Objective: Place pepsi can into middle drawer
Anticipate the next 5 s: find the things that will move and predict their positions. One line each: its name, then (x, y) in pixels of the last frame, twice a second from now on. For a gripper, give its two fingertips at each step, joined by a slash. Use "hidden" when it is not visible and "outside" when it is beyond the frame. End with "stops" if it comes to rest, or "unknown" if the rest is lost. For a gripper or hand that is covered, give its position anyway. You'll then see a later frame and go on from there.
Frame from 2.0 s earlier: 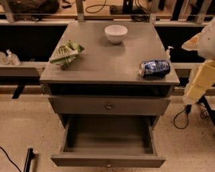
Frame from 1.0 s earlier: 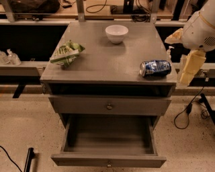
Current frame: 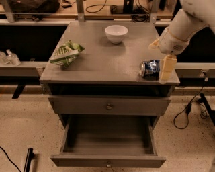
blue pepsi can: (155, 68) (156, 68) (157, 68) (157, 70) (155, 78) (153, 87) (146, 95) (136, 104) (133, 115) (133, 126) (133, 137)
white gripper with yellow fingers: (149, 47)/(162, 83) (149, 51)/(159, 80) (150, 55)/(156, 77) (150, 60)/(153, 78) (148, 68)/(149, 85) (146, 76)/(145, 92) (140, 84)/(137, 101) (132, 92)/(128, 109) (129, 103)/(125, 120) (128, 115)/(127, 132) (128, 127)/(128, 144)

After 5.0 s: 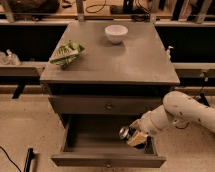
blue pepsi can: (133, 137) (133, 137) (132, 137) (130, 138) (129, 140) (127, 140) (126, 140) (125, 141) (125, 142) (125, 141) (123, 140)
white gripper with yellow fingers: (128, 127)/(128, 144) (128, 126)/(128, 143) (128, 127)/(127, 143) (127, 129)/(125, 144) (126, 131)/(123, 145) (125, 131)/(122, 145) (124, 131)/(121, 145) (123, 132)/(120, 146) (122, 133)/(120, 147) (122, 132)/(120, 146) (121, 130)/(119, 146)

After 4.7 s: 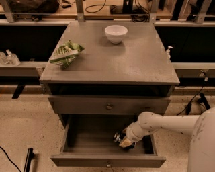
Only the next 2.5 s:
blue pepsi can: (125, 141) (122, 140) (117, 142) stops
white gripper with yellow fingers: (122, 131)/(120, 146) (122, 129)/(119, 147) (123, 124)/(120, 151) (124, 123)/(121, 147) (132, 121)/(130, 152) (139, 120)/(137, 158)

